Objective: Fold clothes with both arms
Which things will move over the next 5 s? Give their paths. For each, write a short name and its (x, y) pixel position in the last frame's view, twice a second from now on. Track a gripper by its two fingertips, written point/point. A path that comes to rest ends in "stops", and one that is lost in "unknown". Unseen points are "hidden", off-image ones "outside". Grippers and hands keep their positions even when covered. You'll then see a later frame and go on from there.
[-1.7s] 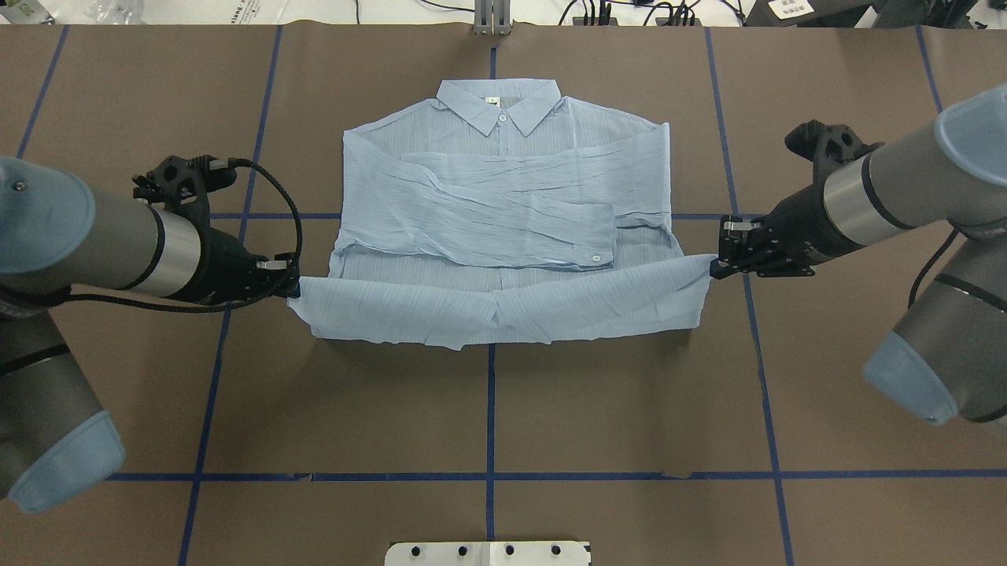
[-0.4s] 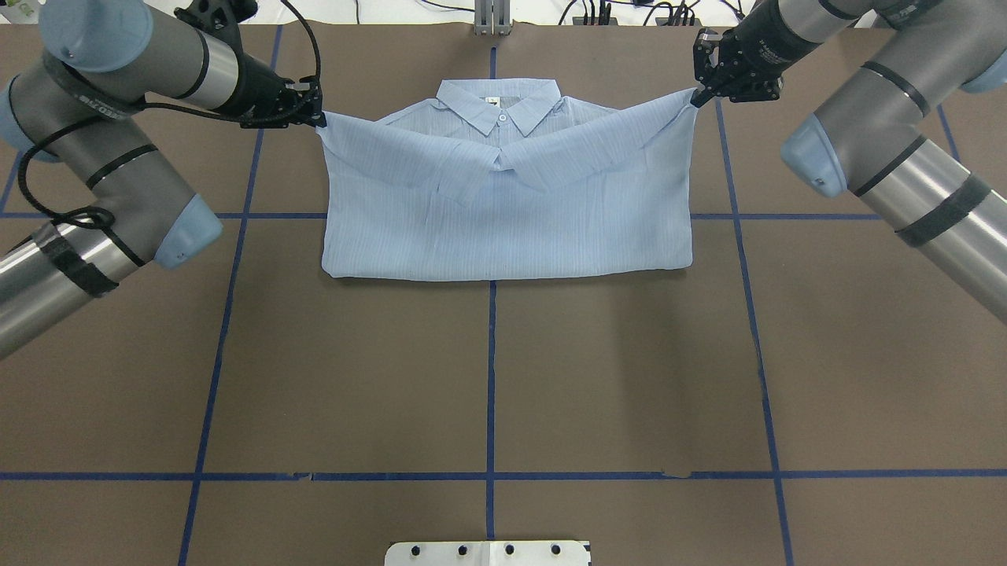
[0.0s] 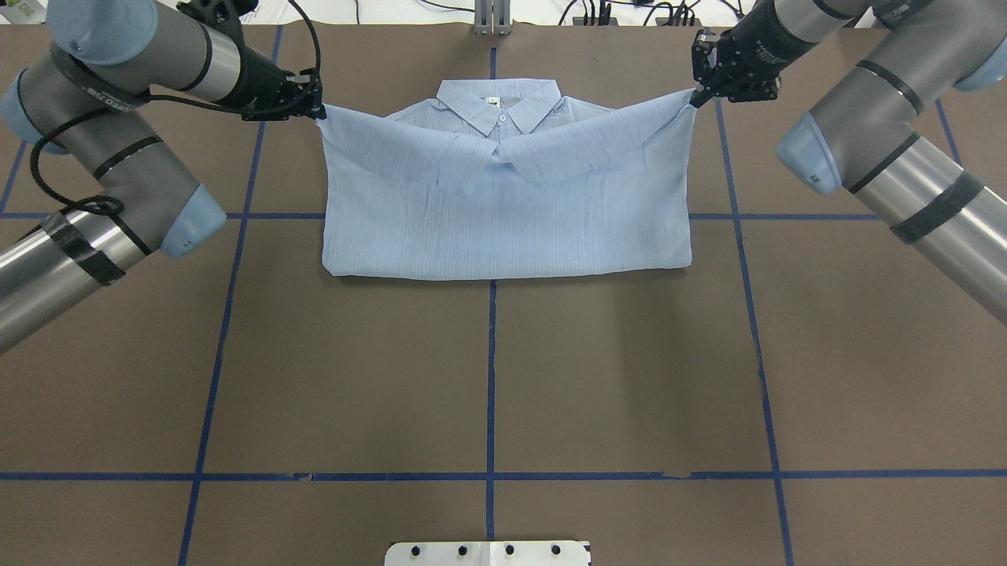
robot's left gripper: (326, 96)/(326, 96) (330, 93)/(330, 93) (332, 92)/(333, 91) (324, 95)/(343, 87) (296, 94)/(341, 75) (287, 95)/(333, 75) stops
robot's right gripper: (684, 94)/(684, 94) (680, 95)/(681, 95) (680, 95)/(680, 95) (665, 88)/(684, 97) (650, 88)/(699, 111) (647, 168)/(698, 188) (649, 214)/(700, 230) (653, 220)/(696, 233) (656, 224)/(690, 234) (671, 229)/(671, 230) (691, 257)/(691, 257)

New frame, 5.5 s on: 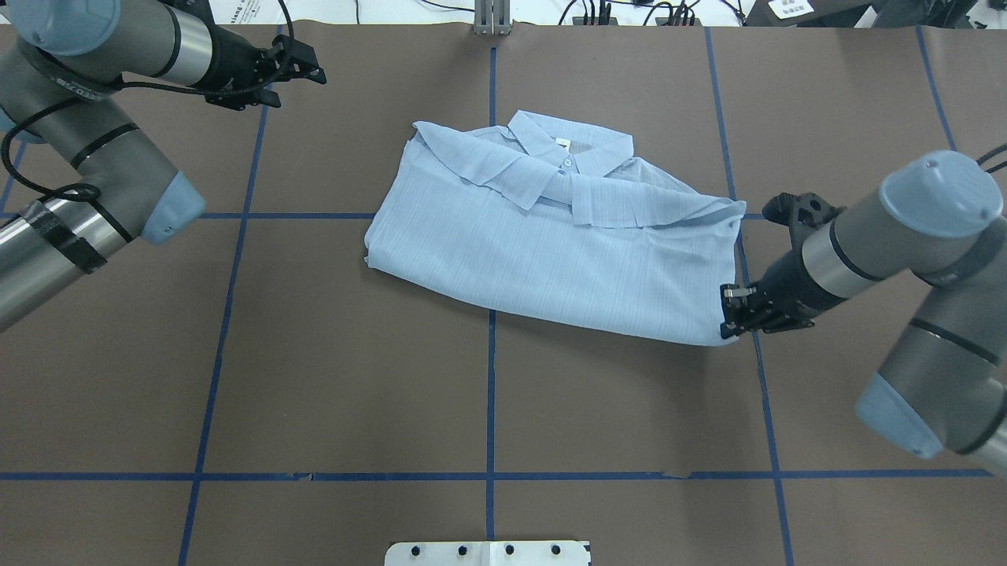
light blue collared shirt: (557, 233) (589, 311) (621, 389) (622, 390) (622, 390) (622, 390) (622, 390) (622, 390) (622, 390) (622, 390) (603, 381)
robot's left gripper: (282, 100)/(324, 79) (282, 101)/(324, 80) (282, 101)/(324, 80) (309, 128)/(356, 106) (372, 224)/(417, 196) (425, 309)/(469, 285) (428, 309)/(463, 291) (427, 295)/(455, 280) (427, 296)/(454, 281) (439, 290)/(448, 285) (423, 253)/(423, 253)
robot's right gripper: (723, 331)/(723, 331) (730, 467)/(730, 467) outside (663, 553)/(699, 544) (663, 364)/(722, 367) (683, 298)/(742, 306) stops

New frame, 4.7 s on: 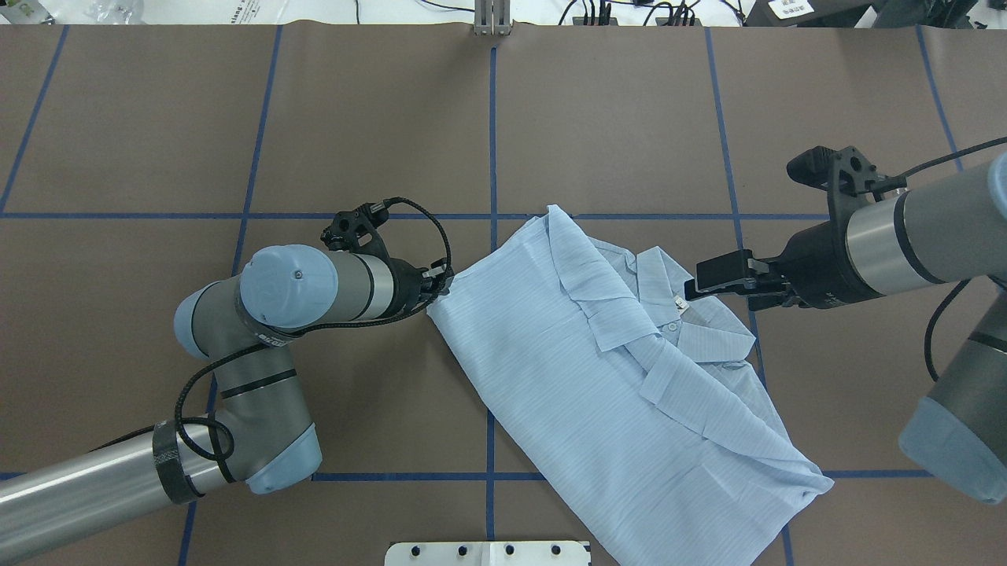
light blue collared shirt: (622, 390) (585, 372) (550, 342) (523, 307) (497, 271) (481, 251) stops
robot's left gripper: (440, 280)/(440, 280) (402, 227)/(402, 227) (397, 177)/(397, 177) (383, 98)/(383, 98) (385, 67)/(385, 67) (387, 65)/(390, 64) (376, 75)/(407, 57) (326, 116)/(375, 93) (279, 174)/(335, 151) (279, 198)/(336, 175) (296, 218)/(353, 195)
robot's right gripper: (689, 292)/(747, 302) (688, 292)/(746, 301) (687, 286)/(746, 295) (684, 278)/(742, 287) (675, 263)/(734, 272) (674, 262)/(732, 272) (655, 260)/(713, 268) (604, 275)/(664, 278) (549, 300)/(610, 289) (524, 335)/(579, 314) (528, 352)/(582, 329)

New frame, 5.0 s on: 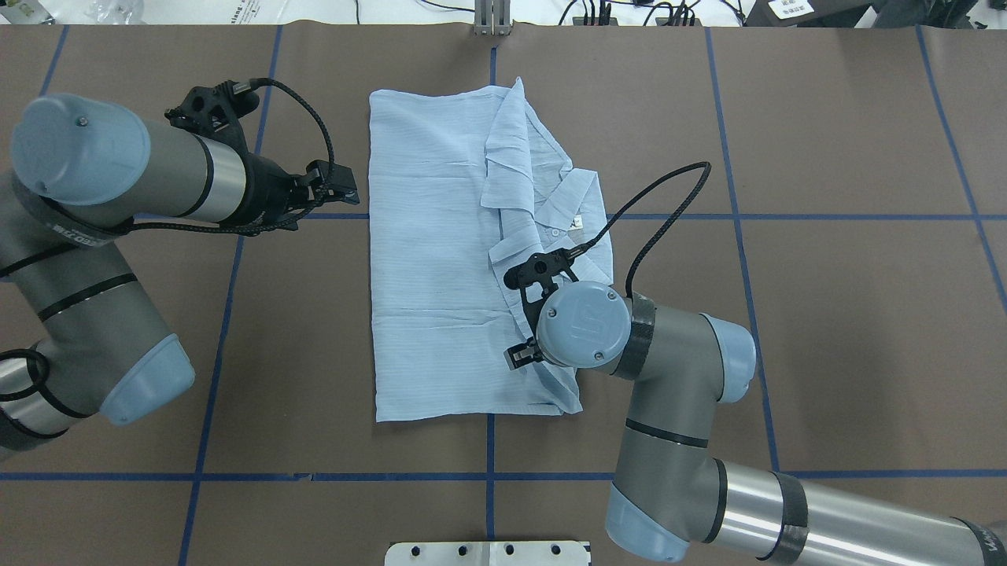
robot's left gripper: (297, 219)/(353, 196) (307, 225)/(363, 201) (313, 232)/(369, 208) (325, 247)/(381, 223) (336, 258)/(392, 234) stops
robot's right gripper: (529, 352)/(582, 329) (534, 356)/(587, 333) (542, 354)/(595, 332) (582, 329)/(634, 305) (647, 309)/(698, 282) (580, 268)/(632, 241) (531, 272)/(580, 243) (529, 277)/(577, 247) (537, 279)/(584, 250) (547, 271)/(594, 242) (577, 248)/(623, 219)

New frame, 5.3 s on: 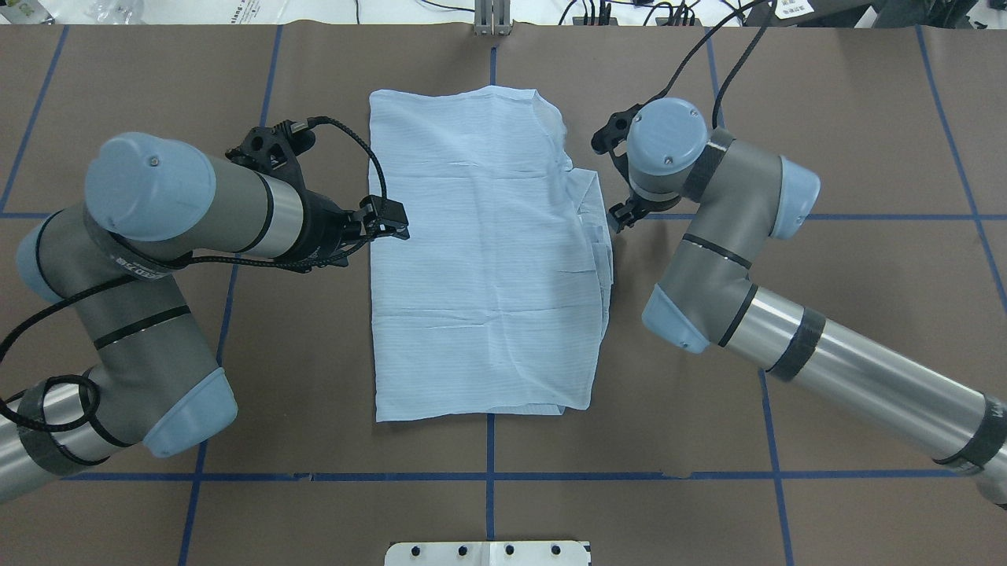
robot's left gripper: (348, 257)/(404, 233) (351, 256)/(407, 232) (356, 270)/(412, 246) (382, 330)/(438, 304) (386, 385)/(441, 361) (367, 410)/(416, 390) (367, 420)/(411, 402) (376, 422)/(409, 409) (388, 418)/(402, 413) (396, 414)/(396, 413) (403, 410)/(403, 410)
robot's right gripper: (627, 221)/(672, 190) (628, 185)/(675, 154) (610, 192)/(659, 164) (624, 231)/(677, 209) (604, 273)/(659, 257) (595, 292)/(652, 278) (593, 294)/(650, 280) (594, 293)/(650, 280) (594, 294)/(651, 280) (591, 299)/(650, 289) (571, 324)/(632, 325)

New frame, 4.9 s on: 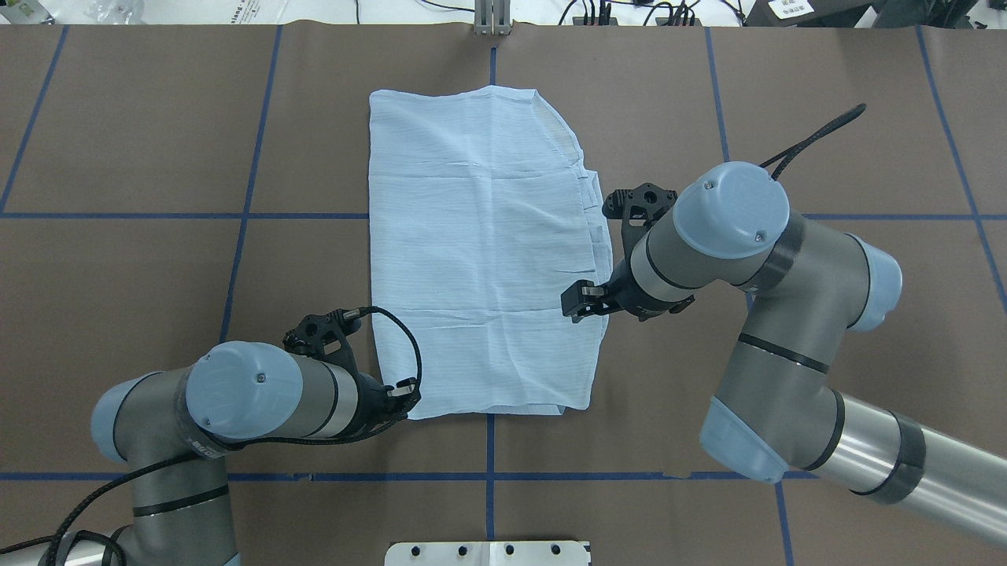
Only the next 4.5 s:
robot's right gripper: (576, 316)/(637, 314) (550, 354)/(611, 369) (534, 396)/(592, 417) (536, 390)/(591, 418) (533, 383)/(583, 416) (537, 389)/(588, 422) (538, 396)/(586, 428) (542, 401)/(578, 424) (547, 405)/(567, 419) (546, 405)/(567, 419)

